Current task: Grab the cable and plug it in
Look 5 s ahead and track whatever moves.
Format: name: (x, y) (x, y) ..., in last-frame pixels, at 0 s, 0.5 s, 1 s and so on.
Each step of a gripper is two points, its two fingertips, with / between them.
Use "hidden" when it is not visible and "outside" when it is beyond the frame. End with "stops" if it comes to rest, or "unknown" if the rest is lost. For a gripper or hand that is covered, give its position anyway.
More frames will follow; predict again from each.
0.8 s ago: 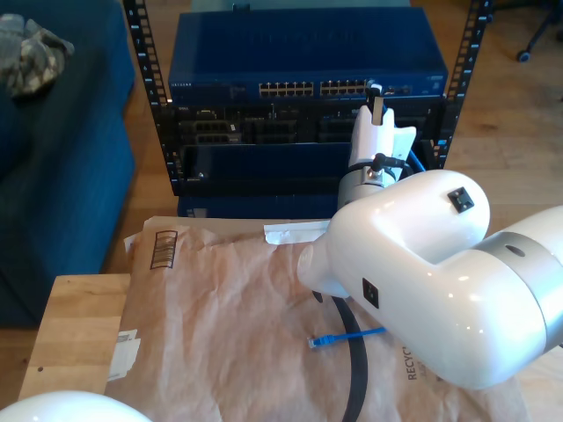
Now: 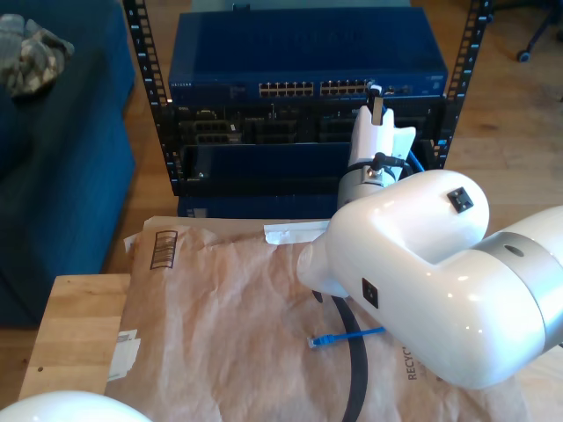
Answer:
robot's right gripper: (373, 94)/(372, 98) (371, 93)/(370, 97) (370, 94)/(369, 98) (371, 91)/(370, 96) (369, 90)/(368, 94) (366, 91)/(365, 95) (366, 86)/(365, 90) (364, 85)/(361, 100) (375, 83)/(372, 101) (393, 83)/(390, 111) (526, 71)/(528, 120)

